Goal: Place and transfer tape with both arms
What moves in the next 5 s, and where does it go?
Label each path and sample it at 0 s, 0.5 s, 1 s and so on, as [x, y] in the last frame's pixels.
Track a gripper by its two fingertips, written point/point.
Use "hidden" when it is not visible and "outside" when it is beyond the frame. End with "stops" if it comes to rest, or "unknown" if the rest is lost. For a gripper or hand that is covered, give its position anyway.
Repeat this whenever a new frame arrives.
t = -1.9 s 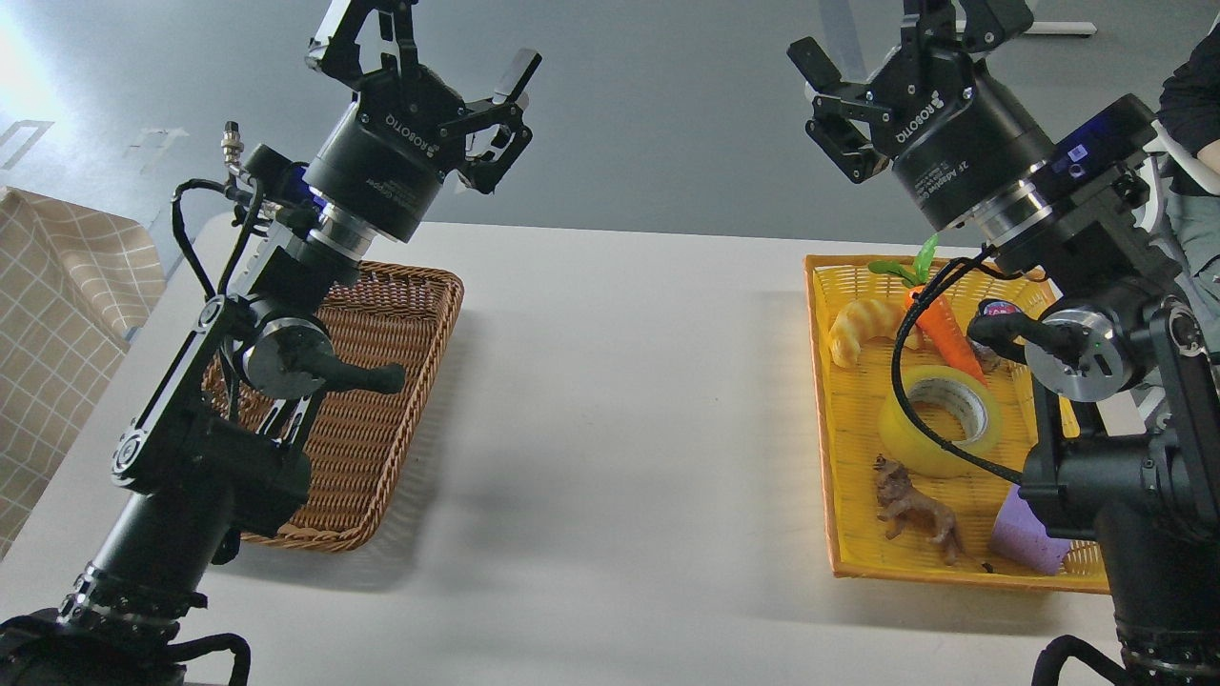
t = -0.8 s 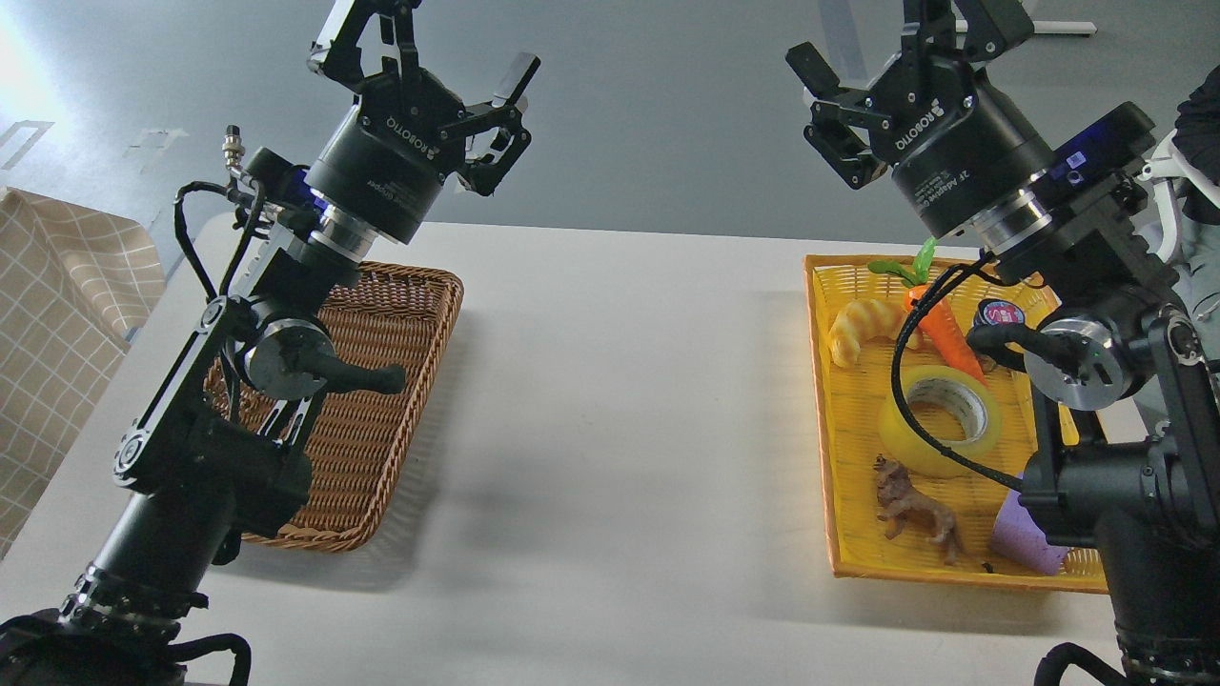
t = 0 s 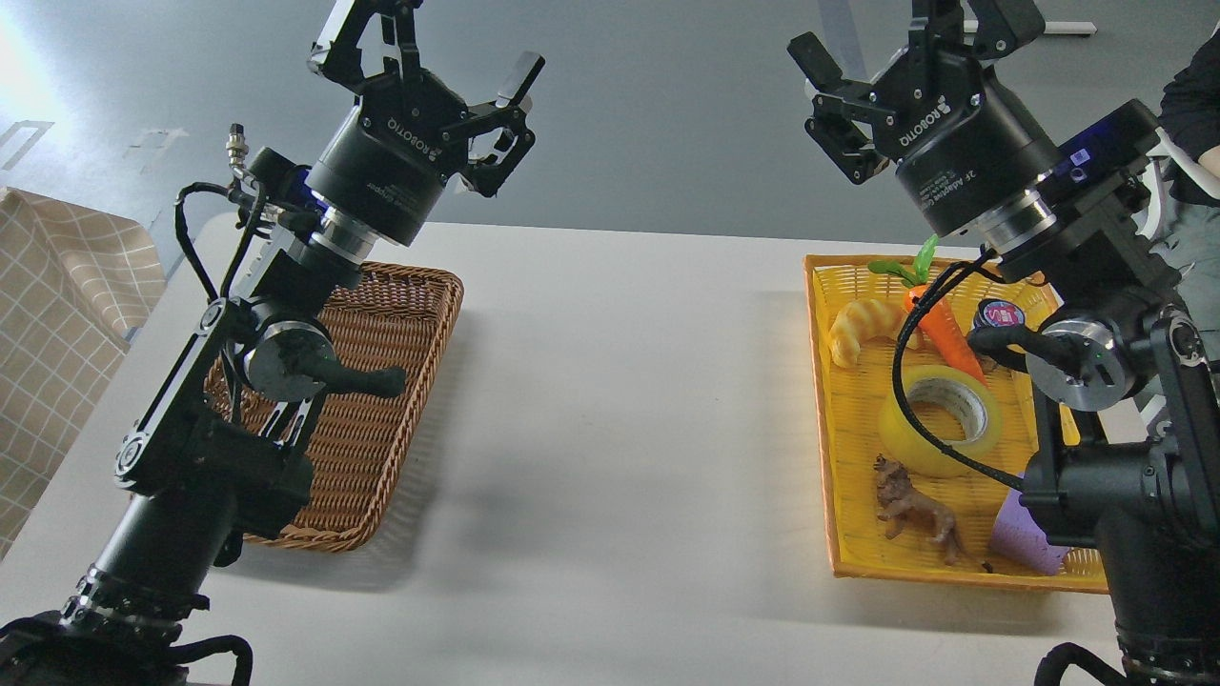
robot's left gripper: outside/[528, 50] outside/[527, 57] outside/[533, 65] outside/[533, 66] outside/[536, 63] outside/[537, 66] outside/[531, 67] outside/[533, 69] outside/[532, 70] outside/[534, 71] outside/[530, 87]
robot's right gripper: outside/[800, 32] outside/[800, 35] outside/[800, 29] outside/[802, 26] outside outside outside/[973, 41] outside/[1140, 42] [1149, 134]/[1218, 166] [1067, 276]/[1144, 300] [984, 371]/[1067, 373]

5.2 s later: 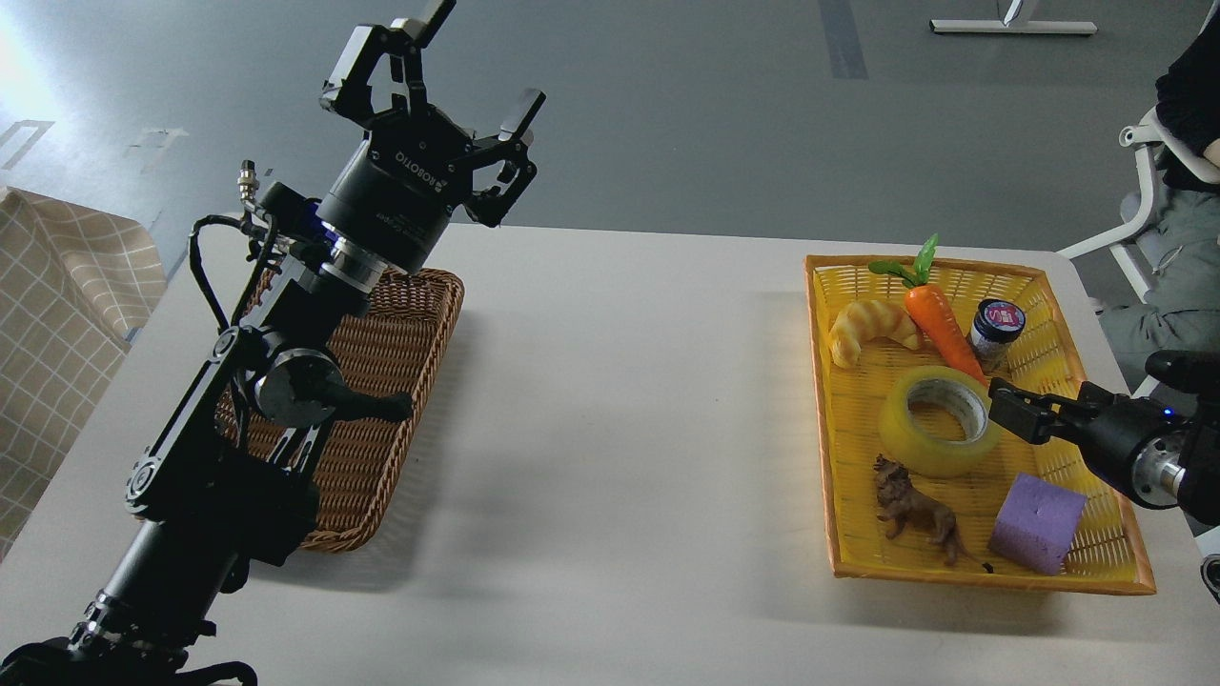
yellow tape roll: [940, 419] [940, 419] [940, 419] [940, 419] [940, 419] [940, 419] [940, 419] [932, 419] [901, 417] [915, 356] [956, 220]
robot's left gripper: [444, 0]/[530, 87] [444, 3]/[529, 90] [442, 4]/[528, 91] [441, 3]/[526, 90] [438, 7]/[524, 93] [428, 7]/[514, 92] [428, 8]/[514, 93] [428, 15]/[514, 99] [429, 29]/[513, 112] stops
robot's right gripper: [994, 386]/[1076, 391] [979, 385]/[1059, 391] [937, 388]/[1013, 388] [935, 398]/[1008, 401] [939, 399]/[985, 401] [935, 401]/[981, 404] [938, 403]/[979, 406] [943, 403]/[974, 405] [922, 403]/[942, 403] [949, 387]/[967, 386] [991, 212]/[1010, 210]

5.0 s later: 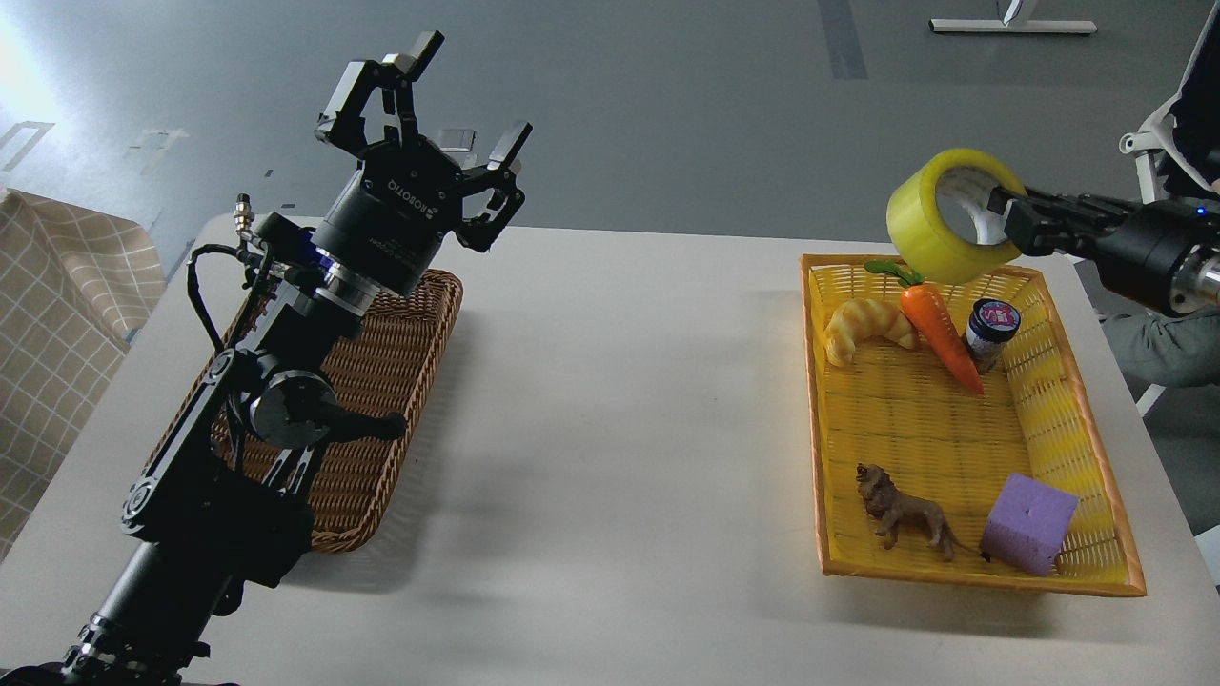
yellow tape roll: [957, 215] [767, 231] [647, 312] [608, 375] [608, 394] [612, 409] [616, 421] stops
robot's left gripper: [433, 37]/[516, 118] [429, 35]/[512, 117] [416, 33]/[500, 115] [397, 27]/[485, 107] [390, 31]/[478, 111] [373, 30]/[465, 109] [370, 31]/[463, 109] [378, 37]/[467, 115] [372, 44]/[453, 123] [344, 31]/[441, 106] [362, 46]/[450, 121]
robot's right gripper: [990, 204]/[1008, 202] [787, 211]/[804, 206] [666, 294]/[682, 287] [623, 357]/[639, 350] [628, 386]/[646, 378] [622, 396]/[662, 381] [623, 342]/[682, 326] [652, 131]/[710, 143] outside/[911, 32] outside/[1025, 35] outside/[1003, 44]

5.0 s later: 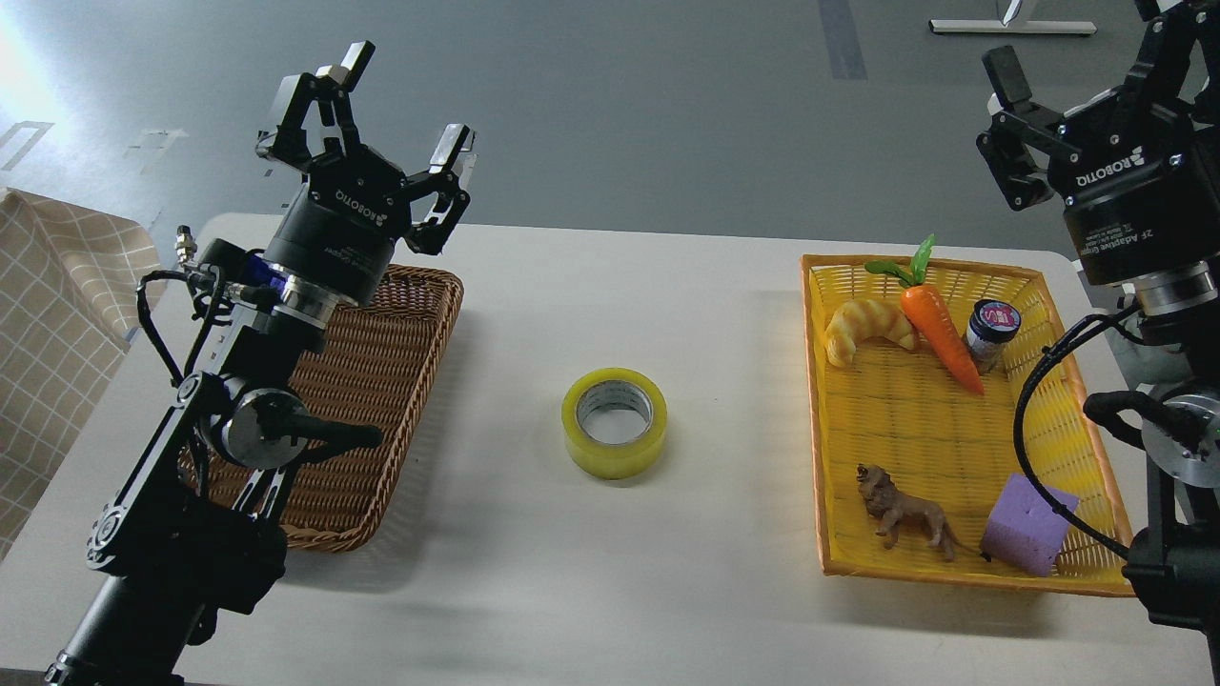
robot's left gripper: [363, 47]/[453, 122] [315, 16]/[416, 89] [384, 19]/[422, 90] [578, 136]/[536, 165] [576, 281]/[508, 283] [588, 304]/[518, 300] [606, 338]/[537, 330] [609, 369]/[541, 355] [620, 382]/[553, 364] [617, 395]/[550, 377] [601, 398]/[560, 388]
robot's right gripper: outside/[1003, 43] outside/[991, 56] outside/[983, 62] outside/[979, 31] outside/[933, 24] outside/[932, 20] outside/[897, 21] outside/[886, 15] outside/[886, 24] outside/[890, 35] outside/[903, 51]

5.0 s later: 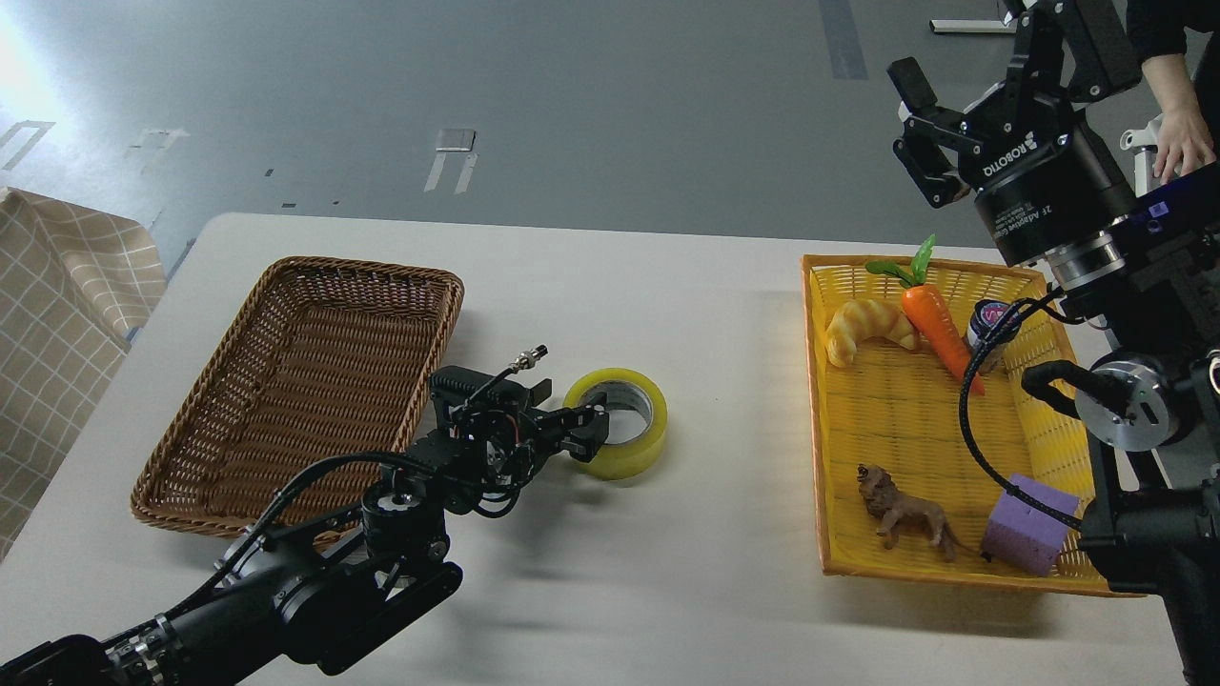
yellow tape roll: [616, 421] [611, 422] [620, 405] [642, 363] [624, 306] [490, 233] [371, 288] [335, 335] [302, 356] [318, 387] [320, 394]
robot's left gripper: [600, 398]/[560, 388] [597, 397]/[575, 391] [599, 394]/[593, 392] [645, 353]/[638, 351] [611, 281]/[605, 278] [454, 184]/[448, 180] [340, 274]/[334, 270] [312, 302]/[305, 297] [280, 332]/[272, 327] [299, 360]/[290, 354] [327, 381]/[265, 340]
robot's right gripper: outside/[904, 53] outside/[909, 78] [994, 7]/[908, 97] [994, 10]/[908, 99] [993, 10]/[907, 99] [995, 9]/[908, 98] [990, 16]/[905, 104] [986, 37]/[904, 123] [984, 45]/[903, 129] [980, 62]/[902, 145] [978, 72]/[900, 153]

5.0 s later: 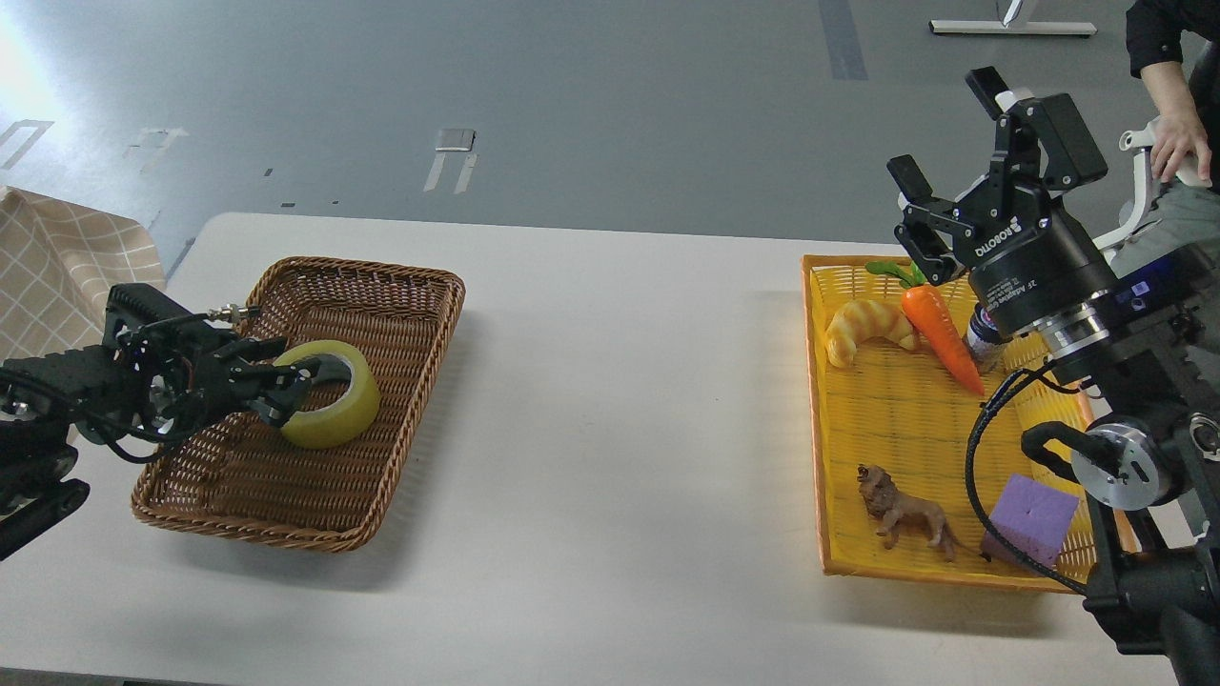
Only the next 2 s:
robot's left gripper: [325, 379]/[262, 339] [357, 268]/[291, 238] [407, 4]/[411, 73] outside/[471, 69] outside/[484, 67]
robot's right gripper: [978, 71]/[900, 153] [976, 76]/[898, 157] [982, 49]/[901, 133] [992, 5]/[902, 95] outside/[889, 55]

